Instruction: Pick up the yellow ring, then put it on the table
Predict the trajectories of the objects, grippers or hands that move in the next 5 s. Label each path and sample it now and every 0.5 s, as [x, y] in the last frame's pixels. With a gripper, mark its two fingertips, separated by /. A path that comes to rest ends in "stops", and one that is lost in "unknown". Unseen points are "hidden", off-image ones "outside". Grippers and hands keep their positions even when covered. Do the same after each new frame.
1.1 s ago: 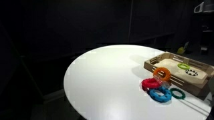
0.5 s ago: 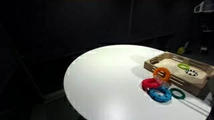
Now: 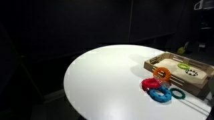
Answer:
yellow-green ring: [184, 66] [184, 66] [184, 66] [184, 66] [184, 66] [184, 66] [184, 66] [184, 66] [181, 66] [179, 65] [177, 64]
gripper: [210, 47]/[203, 52] [207, 41]/[196, 45] [196, 48]/[184, 50] [187, 55]/[176, 57] [188, 59]/[176, 60] [188, 62]/[175, 63] [185, 63]/[173, 64] [184, 65]/[172, 66] [179, 66]/[173, 67] [176, 67]/[173, 67] [174, 63]/[172, 64]

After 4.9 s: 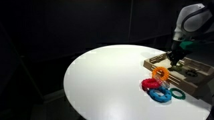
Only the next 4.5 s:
yellow-green ring: [177, 65] [176, 59] [173, 57] [167, 58] [166, 63] [171, 70] [172, 77] [172, 82] stops
gripper: [174, 65]/[172, 65] [174, 60]/[171, 60] [170, 58]/[168, 58] [164, 58]/[162, 59] [163, 64]/[161, 65] [170, 71]/[168, 72] [174, 73]/[170, 76] [179, 68]/[169, 76] [183, 59]/[173, 66] [191, 46]/[181, 51]

